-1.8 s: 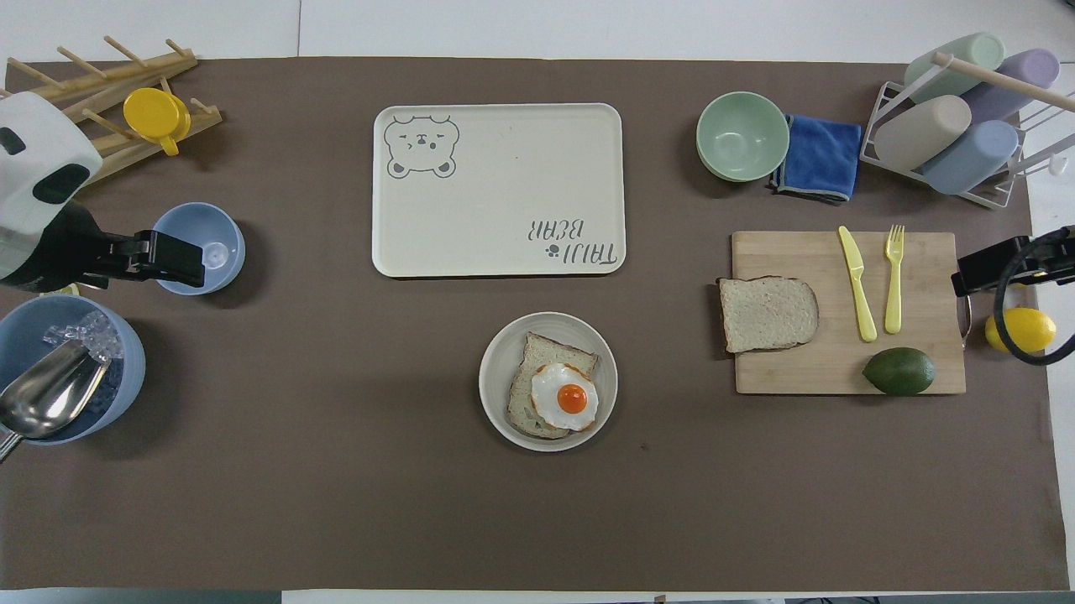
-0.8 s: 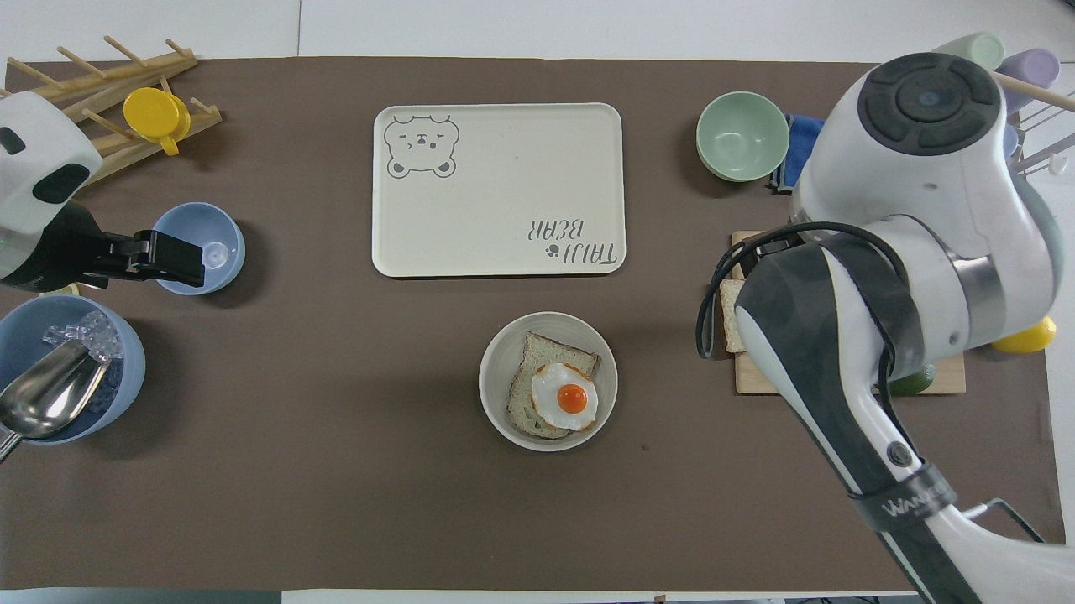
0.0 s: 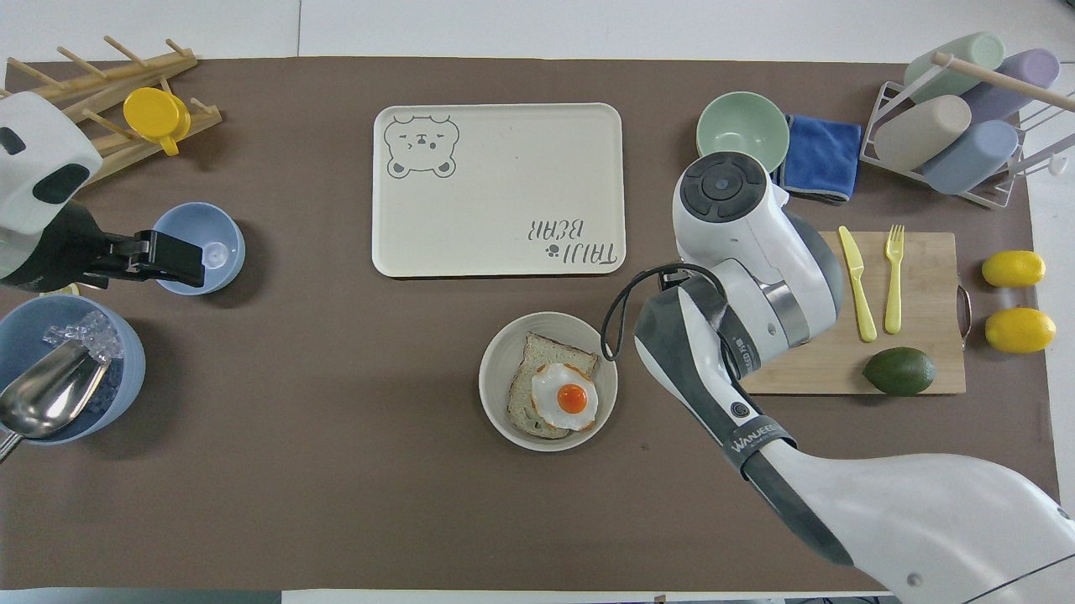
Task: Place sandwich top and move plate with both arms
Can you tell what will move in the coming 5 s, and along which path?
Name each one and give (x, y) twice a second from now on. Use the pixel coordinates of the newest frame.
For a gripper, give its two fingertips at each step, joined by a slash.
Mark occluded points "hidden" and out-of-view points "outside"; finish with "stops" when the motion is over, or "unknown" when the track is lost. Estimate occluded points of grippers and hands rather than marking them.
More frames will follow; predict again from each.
top bread slice: hidden hidden hidden hidden hidden hidden hidden (619, 342) (565, 368) (563, 382) (564, 384)
robot's left gripper: (193, 273)/(102, 276) (193, 273)/(102, 276) (193, 273)/(102, 276) (193, 273)/(102, 276) (193, 273)/(102, 276) (193, 273)/(102, 276) (193, 273)/(102, 276) (193, 273)/(102, 276) (194, 276)/(102, 279) (194, 276)/(103, 280) (211, 288)/(124, 293)
robot's right gripper: (748, 279)/(685, 292) (749, 295)/(693, 306) (757, 303)/(701, 313) (759, 310)/(704, 321) (761, 312)/(720, 321) (741, 324)/(732, 326) (719, 316)/(710, 319) (588, 360)/(579, 363) (545, 380)/(537, 381) (536, 394)/(528, 395) (541, 399)/(512, 402)

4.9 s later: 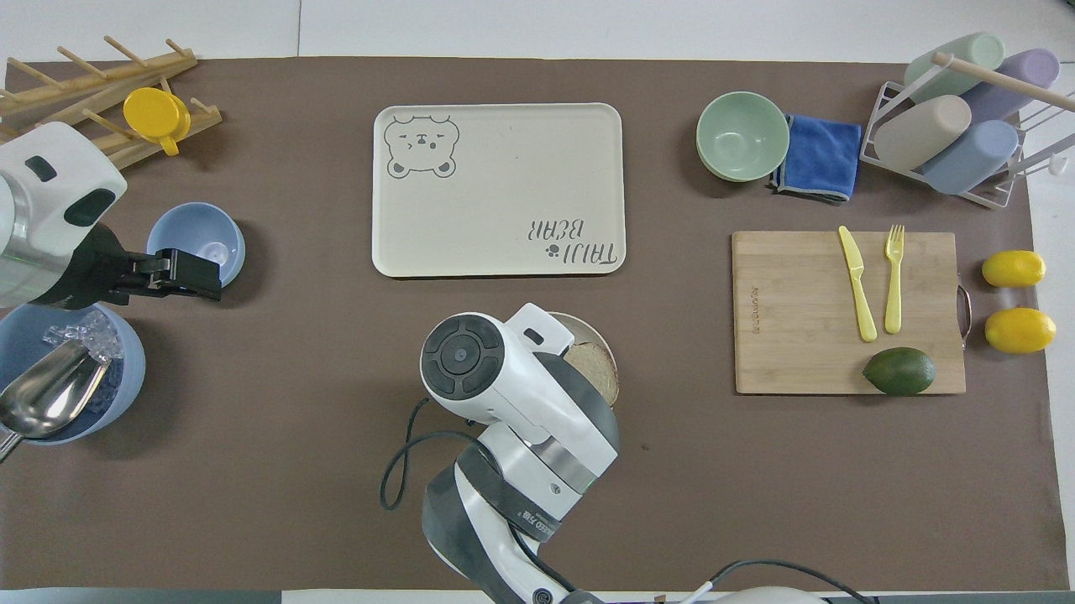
top bread slice: (564, 384) hidden (564, 384) (564, 384) (564, 384) (564, 384) (564, 384) (564, 384) (564, 383) (559, 369) (548, 334)
round white plate: (548, 381) (548, 381) (548, 381) (548, 381) (548, 381) (548, 381) (548, 381) (548, 381) (547, 380) (541, 367) (528, 336)
bread slice with fried egg: hidden (553, 388) (553, 388) (553, 388) (553, 388) (553, 388) (553, 388) (553, 388) (552, 386) (547, 374) (535, 343)
robot's left gripper: (209, 287)/(122, 292) (235, 293)/(154, 300) (330, 315)/(259, 319) (452, 351)/(386, 357) (489, 373)/(430, 380) (502, 384)/(456, 390) (498, 385)/(469, 389) (500, 383)/(477, 385) (495, 379)/(483, 380) (481, 365)/(477, 365) (468, 340)/(465, 340)
robot's right gripper: (539, 399)/(516, 401) (568, 374)/(501, 376) (696, 299)/(623, 292) (919, 293)/(830, 296) (1004, 292)/(911, 294) (1017, 288)/(926, 295) (1019, 274)/(931, 277) (1021, 273)/(932, 276) (1034, 275)/(945, 275) stops

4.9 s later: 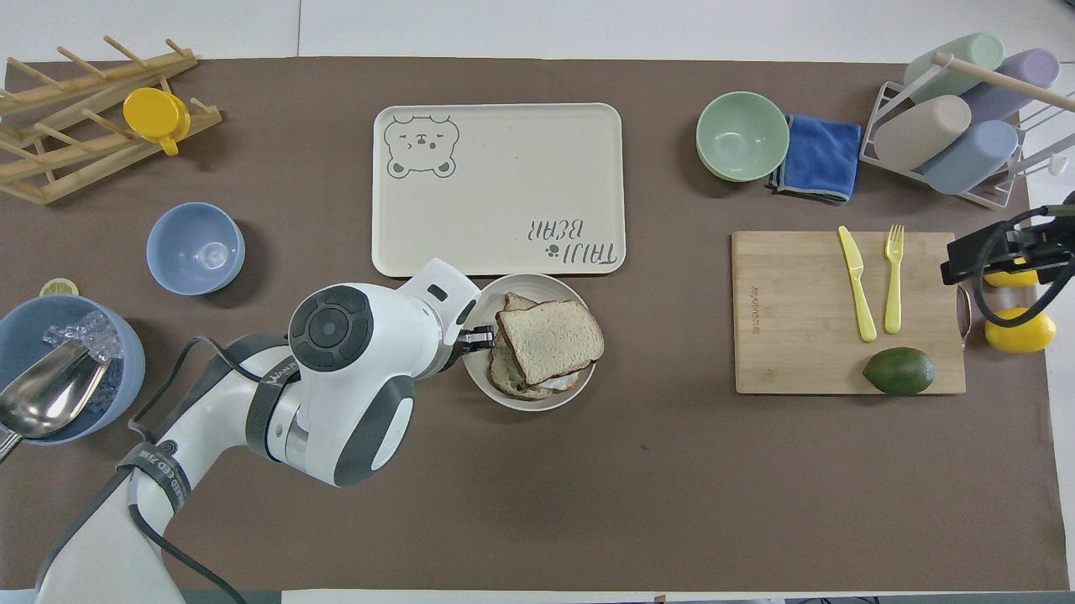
top bread slice: (549, 341) (540, 288) (522, 216) (509, 176) (503, 174) (503, 181) stops
round white plate: (529, 342) (522, 293) (507, 225) (496, 186) (490, 180) (490, 185) stops
bread slice with fried egg: (536, 349) (528, 301) (513, 234) (501, 193) (495, 188) (495, 194) stops
robot's left gripper: (467, 342)/(464, 342) (460, 307)/(457, 308) (434, 238)/(431, 240) (432, 193)/(430, 195) (427, 187)/(424, 188) (428, 194)/(425, 195) (439, 191)/(412, 199) (419, 176)/(366, 190) (325, 190)/(258, 196) (218, 245)/(130, 249) (163, 304)/(67, 310)

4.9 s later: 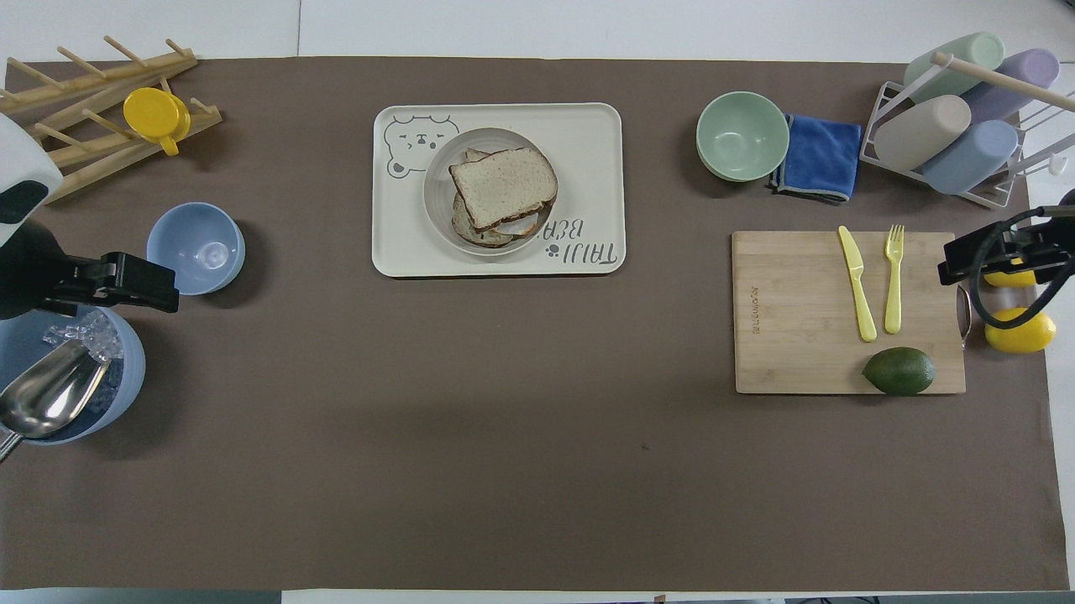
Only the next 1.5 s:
robot's left gripper: (166, 298)/(69, 304) (180, 274)/(88, 280) (183, 276)/(91, 282) (173, 280)/(80, 286)

